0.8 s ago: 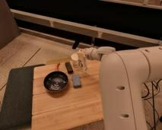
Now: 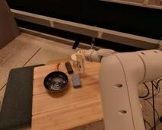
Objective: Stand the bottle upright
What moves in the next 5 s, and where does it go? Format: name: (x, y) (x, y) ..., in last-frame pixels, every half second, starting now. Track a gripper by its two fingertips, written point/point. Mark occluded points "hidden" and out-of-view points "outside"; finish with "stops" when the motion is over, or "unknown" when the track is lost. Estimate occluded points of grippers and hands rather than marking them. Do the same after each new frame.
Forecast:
robot's right gripper: (76, 55)/(76, 55) (74, 59)/(75, 59) (74, 58)/(75, 57) (74, 55)/(75, 55) (73, 56)/(74, 55) (74, 56)/(74, 55) (78, 52)/(78, 52) (76, 54)/(76, 53) (76, 56)/(76, 55) (73, 61)/(76, 56) (72, 64)/(78, 54)

